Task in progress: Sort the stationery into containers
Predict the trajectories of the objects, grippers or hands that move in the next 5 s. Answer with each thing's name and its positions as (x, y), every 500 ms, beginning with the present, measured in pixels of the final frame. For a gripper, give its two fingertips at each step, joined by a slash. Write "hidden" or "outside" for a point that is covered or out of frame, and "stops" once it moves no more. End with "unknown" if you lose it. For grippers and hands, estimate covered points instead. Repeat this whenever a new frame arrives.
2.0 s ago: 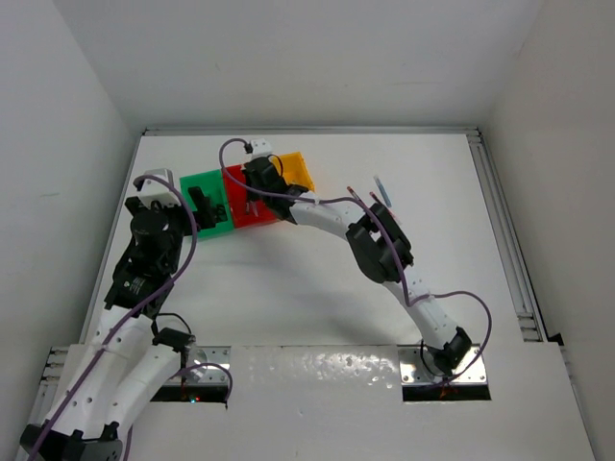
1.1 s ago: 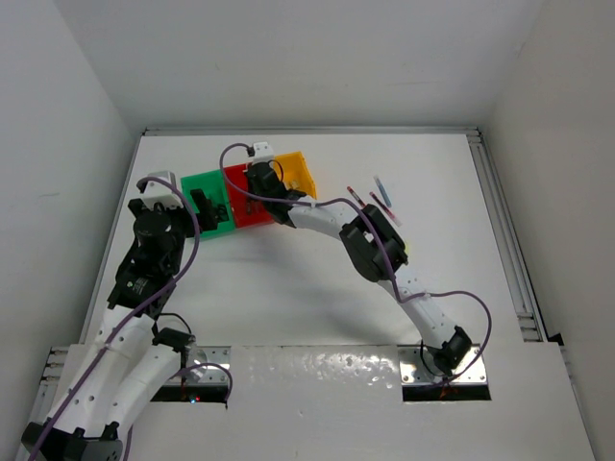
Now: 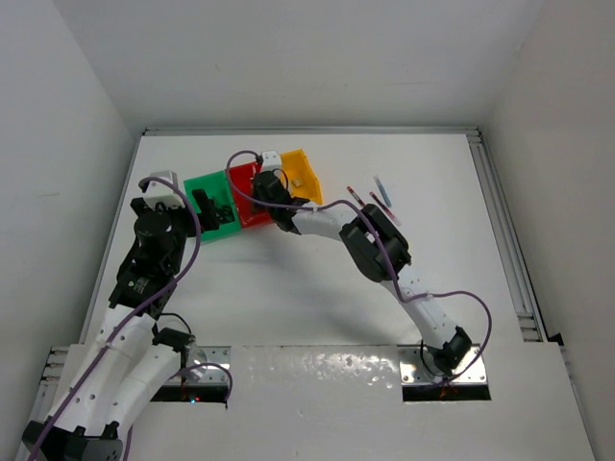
yellow highlighter: hidden hidden hidden hidden hidden (406, 264) (406, 264) (407, 264) (408, 263) hidden (268, 204)
robot's left gripper: (170, 204)/(210, 199) (169, 203)/(209, 198) (169, 203)/(209, 198) (170, 202)/(210, 197) (171, 201)/(211, 197) (177, 202)/(216, 199) (192, 201)/(225, 200) (194, 204)/(223, 202) (198, 204)/(226, 204) (248, 203)/(264, 209) (254, 200)/(265, 205)
robot's right gripper: (259, 190)/(260, 190) (257, 177)/(258, 178) (257, 183)/(258, 183) (253, 187)/(260, 188) (255, 184)/(260, 184) (387, 210)/(406, 214) (423, 266)/(430, 269) (405, 275)/(414, 277) (405, 273)/(406, 273) (324, 229)/(325, 229) (265, 215)/(266, 214)

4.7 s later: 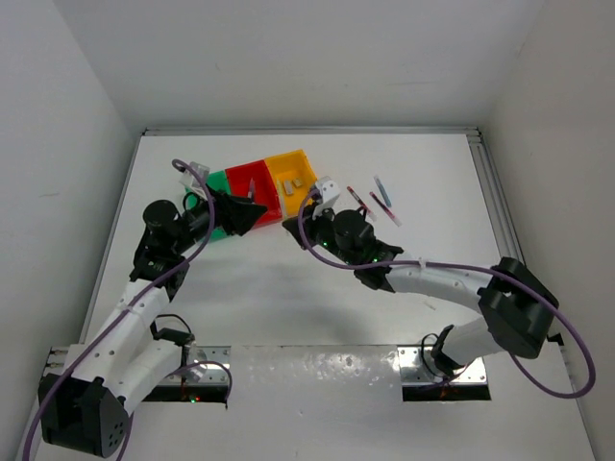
yellow highlighter: (283, 206) (257, 203) (251, 200) (232, 203) (225, 202) (223, 204) (222, 207) (222, 207) (222, 207) (222, 207) (251, 223)
robot's left gripper: (253, 200)/(266, 207) (254, 200)/(262, 203) (257, 201)/(258, 202) (235, 201)/(238, 202) (225, 199)/(228, 199) (225, 201)/(228, 202) (223, 205)/(226, 205) (223, 205)/(226, 206) (222, 205)/(225, 206) (224, 206)/(227, 207) (256, 223)/(258, 225)
robot's right gripper: (285, 220)/(286, 220) (260, 220)/(261, 219) (255, 218)/(256, 217) (314, 208)/(333, 214) (440, 271)/(451, 307) (450, 234)/(457, 264) (444, 279)/(441, 295) (433, 299)/(431, 311) (433, 305)/(432, 309) (438, 291)/(438, 292) (364, 181)/(365, 181)

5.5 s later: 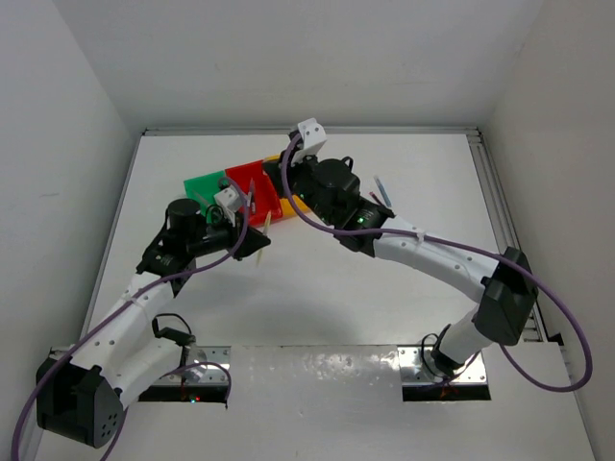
yellow highlighter: (263, 239) (261, 224) (261, 222) (260, 222) (260, 222) (259, 222) (257, 223) (256, 225) (255, 226) (251, 222) (248, 219)
clear pen cap: (265, 164) (262, 172) (263, 177) (261, 180) (261, 184) (262, 190) (262, 194) (257, 197) (252, 199) (242, 200) (237, 199)
robot's left gripper: (268, 238)/(270, 240) (267, 223)/(268, 224) (266, 220)/(268, 221) (265, 220)/(267, 222) (265, 220)/(267, 222) (263, 219)/(265, 221) (260, 219)/(262, 221) (258, 220)/(260, 221) (259, 223)/(261, 224) (258, 224)/(260, 225) (253, 218)/(255, 220)
robot's right gripper: (266, 161)/(267, 160) (262, 167)/(263, 167) (263, 171)/(264, 171) (262, 175)/(263, 175) (262, 181)/(263, 181) (261, 188)/(262, 187) (261, 193)/(262, 193) (254, 198)/(255, 197) (255, 202)/(256, 201) (247, 206)/(249, 205) (250, 216)/(255, 213)

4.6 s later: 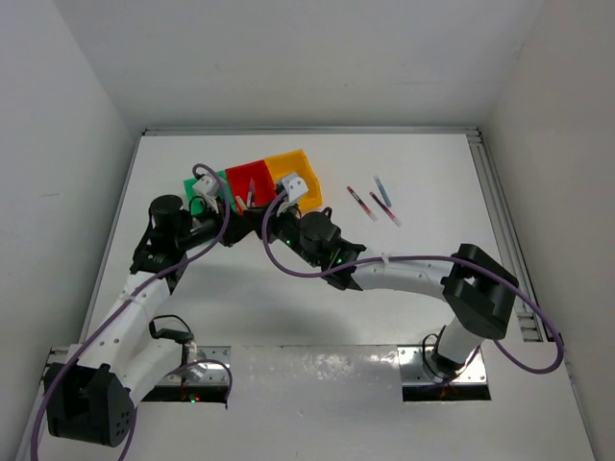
yellow highlighter: (250, 221) (248, 218) (258, 221) (259, 225) (259, 224) (258, 208) (254, 193) (254, 188) (256, 190) (258, 191) (262, 194)
clear pen cap: (239, 201) (236, 198) (247, 203) (249, 210) (250, 209) (251, 190) hidden hidden hidden hidden hidden
robot's left gripper: (256, 221)/(258, 222) (253, 218)/(255, 220) (265, 220)/(266, 223) (266, 227)/(267, 230) (267, 228)/(268, 231) (259, 206)/(271, 239) (193, 203)/(228, 207) (170, 217)/(208, 212) stops
robot's right gripper: (244, 214)/(248, 212) (252, 217)/(259, 212) (273, 232)/(281, 221) (267, 223)/(277, 204) (251, 218)/(254, 210) (251, 205)/(252, 204) (241, 144)/(243, 143) (254, 171)/(256, 170) (253, 176)/(255, 175) (257, 181)/(258, 180) (252, 184)/(265, 183)

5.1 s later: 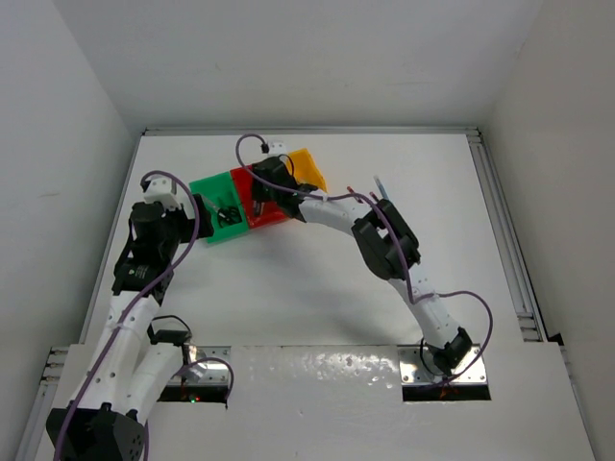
red pen: (361, 203) (361, 203) (361, 203) (361, 203) (340, 198) (245, 164) (251, 183) (250, 200) stops
pink pen: (385, 208) hidden (385, 208) (385, 208) (385, 208) hidden (385, 208) (385, 208) (385, 208) (385, 208) (369, 198)
robot's left gripper: (170, 217)/(208, 212) (170, 213)/(207, 209) (151, 206)/(187, 197) (144, 206)/(179, 194) (142, 202)/(177, 191) (139, 212)/(174, 199) (141, 216)/(176, 202) (141, 214)/(176, 201) stops
robot's right gripper: (254, 187)/(267, 185) (304, 138)/(327, 132) (363, 208)/(376, 203) (361, 204)/(367, 201) (356, 188)/(357, 187) (246, 161)/(247, 161) (252, 182)/(253, 182) (260, 174)/(264, 174) (382, 184)/(405, 183) (385, 216)/(397, 213) (384, 226)/(385, 226)

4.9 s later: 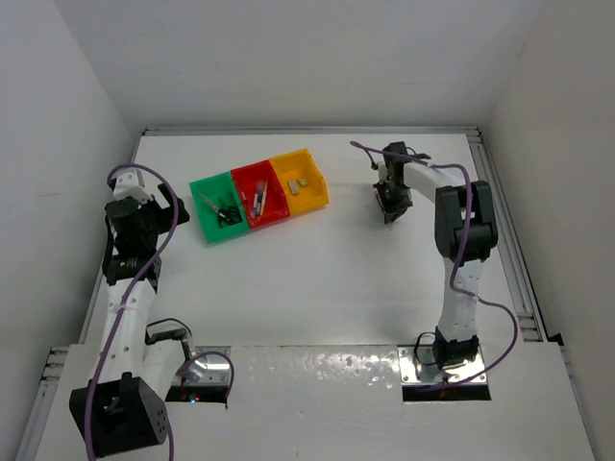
pink pen: (383, 208) (321, 162) (328, 132) (267, 159) (259, 187) (255, 202) stops
blue pen: hidden (460, 191) (500, 209) (509, 213) (509, 213) (509, 213) hidden hidden hidden hidden hidden
robot's left gripper: (146, 211)/(180, 200) (146, 213)/(180, 200) (148, 211)/(181, 199) (151, 210)/(185, 200) (149, 210)/(183, 200) (148, 210)/(183, 200) (148, 210)/(183, 199) (159, 200)/(192, 192) (164, 179)/(199, 177) (162, 169)/(198, 170) (167, 166)/(203, 169)
robot's right gripper: (389, 222)/(390, 222) (324, 175)/(325, 174) (379, 139)/(381, 139) (260, 169)/(261, 169) (262, 199)/(263, 199) (259, 189)/(265, 189) (403, 151)/(411, 153) (477, 204)/(489, 215) (493, 219)/(499, 240) (513, 205)/(519, 229) (518, 207)/(525, 228)

